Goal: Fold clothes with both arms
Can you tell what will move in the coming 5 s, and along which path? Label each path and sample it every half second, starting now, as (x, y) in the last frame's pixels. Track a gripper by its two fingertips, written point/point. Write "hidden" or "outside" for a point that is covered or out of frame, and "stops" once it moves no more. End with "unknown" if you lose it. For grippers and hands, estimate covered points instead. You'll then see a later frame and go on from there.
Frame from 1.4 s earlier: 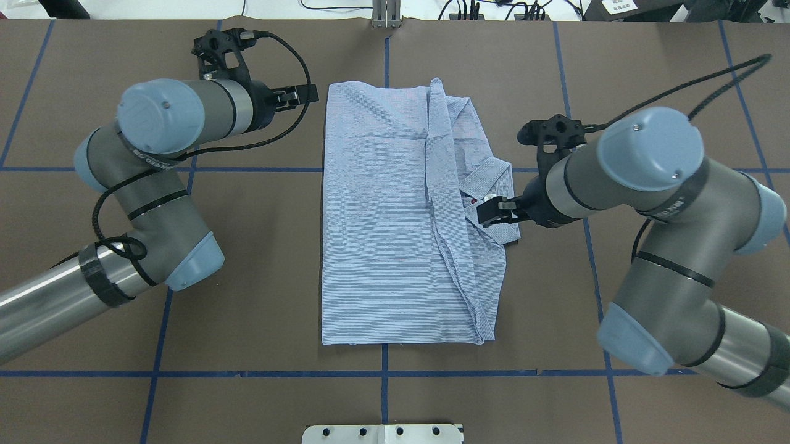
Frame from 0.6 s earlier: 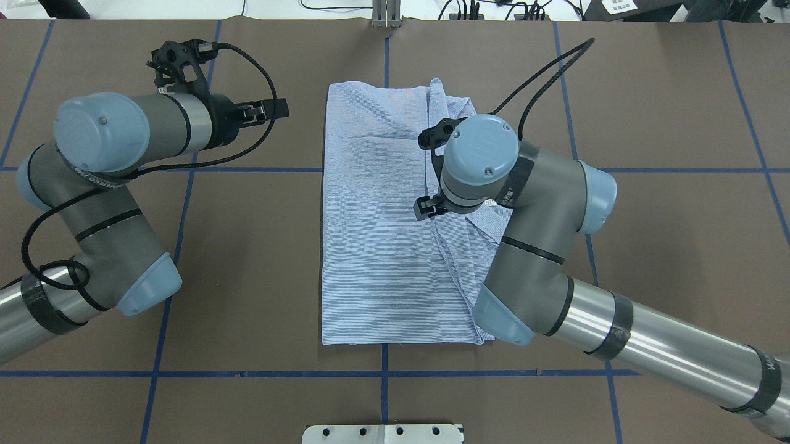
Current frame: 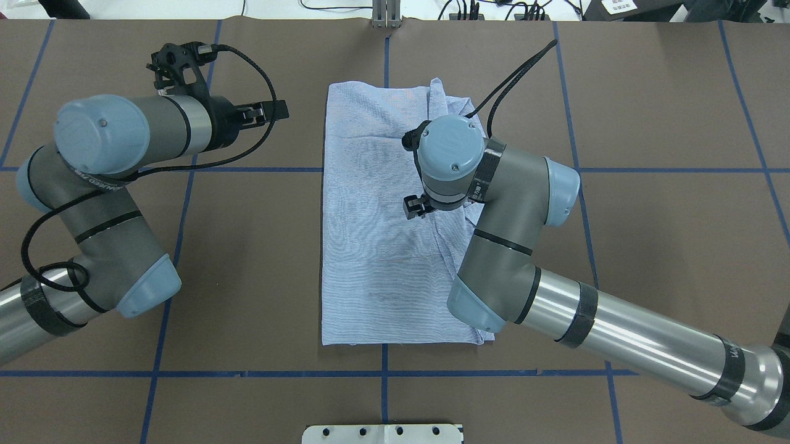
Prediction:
robot's left gripper: (241, 120)/(285, 111) (243, 123)/(286, 115) (243, 125)/(286, 116) (244, 125)/(287, 116) (247, 128)/(290, 118) (253, 132)/(295, 122) (255, 133)/(297, 123) (260, 135)/(302, 124) (261, 135)/(303, 123) (265, 146)/(307, 132) (287, 200)/(327, 183)
robot's right gripper: (424, 214)/(466, 198) (429, 215)/(470, 199) (430, 213)/(471, 197) (430, 212)/(470, 196) (437, 211)/(478, 196) (449, 211)/(490, 195) (467, 203)/(509, 188) (493, 199)/(535, 185) (503, 197)/(546, 184) (497, 202)/(543, 191) (492, 227)/(538, 220)

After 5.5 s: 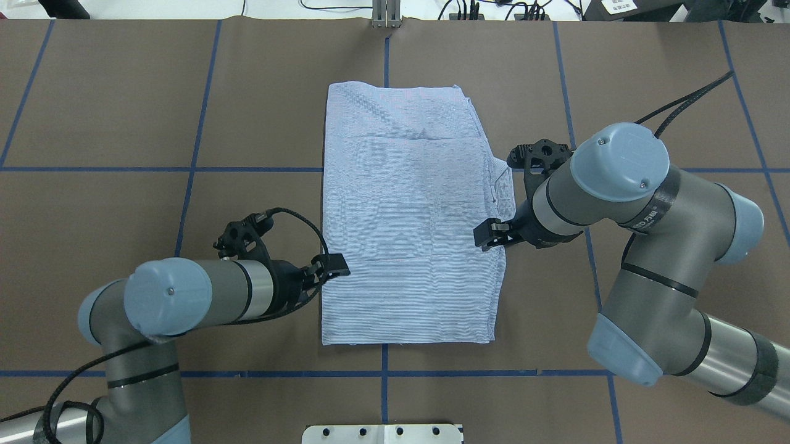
robot's left gripper: (307, 289)/(345, 266) (312, 327)/(350, 302) (313, 336)/(349, 312) (320, 344)/(353, 323) (322, 346)/(354, 326) (324, 345)/(353, 327) (329, 342)/(348, 330) (336, 337)/(340, 334) (341, 336)/(342, 335) stops
robot's right gripper: (485, 246)/(534, 243) (481, 248)/(530, 246) (479, 248)/(529, 245) (479, 247)/(528, 245) (480, 248)/(529, 245) (481, 247)/(530, 245) (482, 247)/(531, 245) (483, 247)/(532, 245) (476, 256)/(526, 261) (462, 289)/(511, 304) (460, 316)/(508, 332)

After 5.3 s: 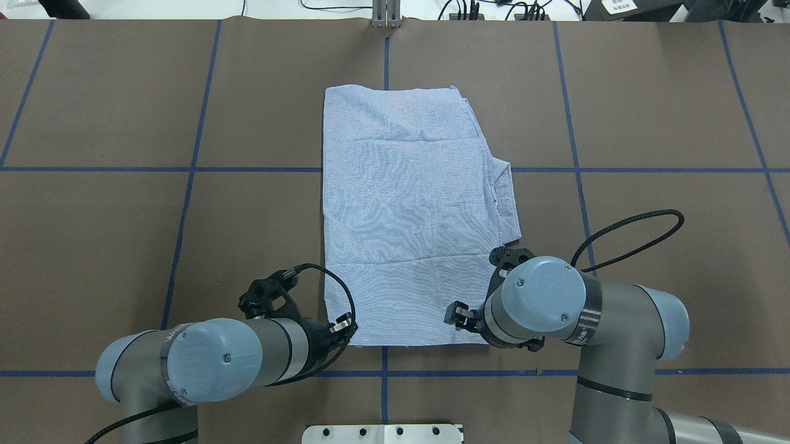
robot's right gripper: (460, 325)/(508, 341) (460, 331)/(508, 345) (461, 332)/(506, 345) (465, 334)/(499, 344) (471, 333)/(491, 340) (472, 333)/(490, 339) (472, 333)/(494, 339) (473, 332)/(497, 340) (476, 334)/(491, 339) (482, 336)/(483, 336) (480, 335)/(481, 336)

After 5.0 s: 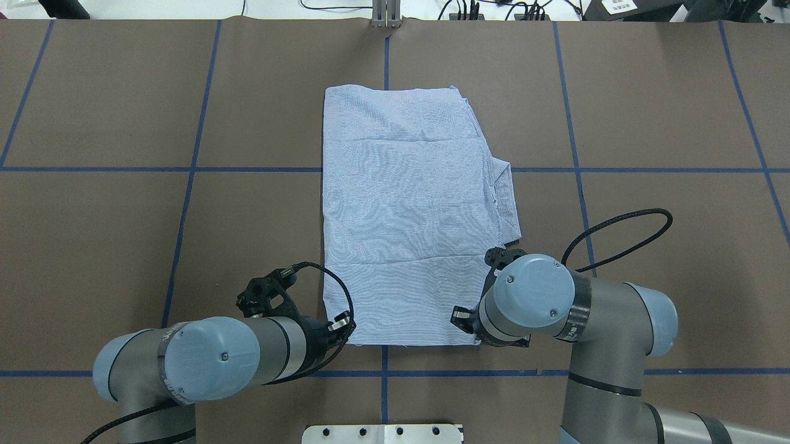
light blue striped shirt: (412, 218) (411, 231) (418, 256) (418, 253) (422, 226) (423, 209) (422, 204) (422, 192) (417, 174) stops
robot's left gripper: (342, 335)/(343, 335) (338, 349)/(339, 349) (343, 378)/(344, 378) (349, 370)/(350, 369) (348, 263)/(349, 263) (353, 197)/(354, 196) (351, 178)/(352, 178) (356, 152)/(357, 152) (342, 128)/(343, 127) (343, 120)/(344, 119) (353, 118)/(354, 117)
robot's right gripper: (480, 335)/(481, 336) (483, 349)/(483, 350) (494, 384)/(495, 384) (490, 346)/(490, 346) (483, 281)/(484, 281) (487, 224)/(488, 224) (478, 182)/(479, 182) (475, 149)/(476, 149) (474, 131)/(474, 131) (471, 117)/(471, 117) (468, 118)/(469, 118)

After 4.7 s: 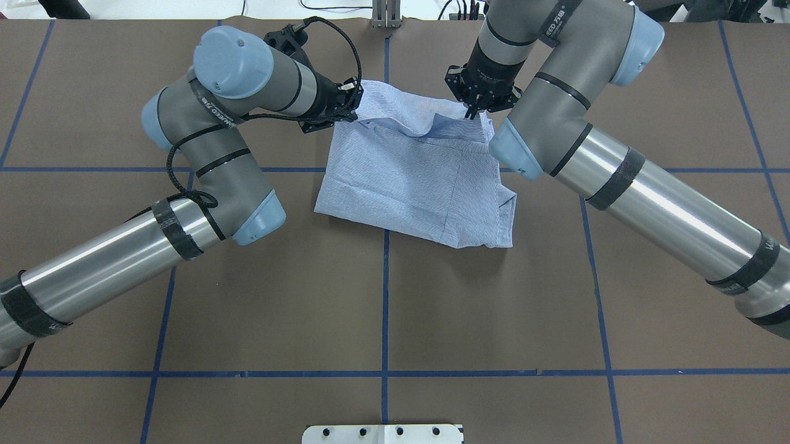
robot's left gripper: (352, 117)/(353, 116) (352, 119)/(353, 118) (348, 122)/(348, 121) (342, 120)/(349, 115) (333, 104)/(339, 99) (317, 99)/(337, 83) (311, 97)/(346, 70) stops
robot's right gripper: (469, 116)/(470, 116) (468, 119)/(469, 119) (469, 120)/(469, 120) (459, 107)/(481, 114) (447, 88)/(492, 103) (452, 104)/(495, 114) (453, 138)/(495, 143) (460, 142)/(499, 144) (458, 154)/(489, 154) (460, 160)/(485, 161) (471, 161)/(478, 161)

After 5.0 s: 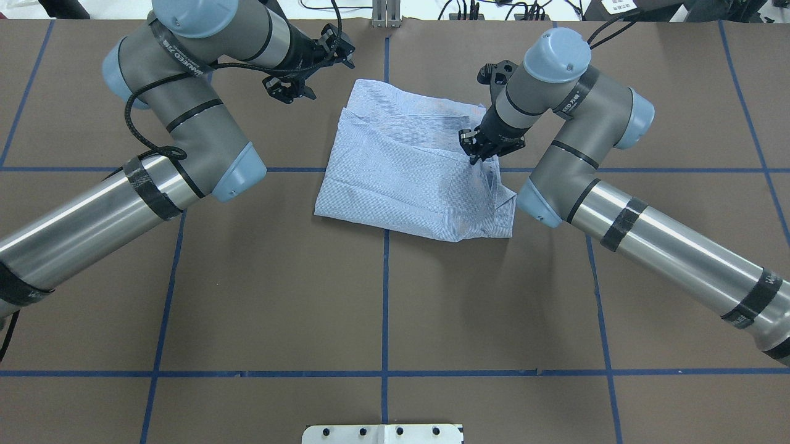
robot's left gripper: (314, 93)/(350, 66) (315, 93)/(351, 65) (315, 92)/(350, 65) (315, 92)/(350, 65) (315, 93)/(350, 65) (299, 98)/(337, 69) (229, 102)/(271, 85) (100, 108)/(148, 108) outside/(25, 103) outside outside
robot's right gripper: (471, 161)/(478, 161) (474, 159)/(479, 159) (478, 138)/(479, 138) (483, 123)/(484, 123) (478, 125)/(488, 125) (475, 114)/(511, 114) (540, 110)/(584, 109) (647, 116)/(693, 107) (748, 126)/outside outside outside

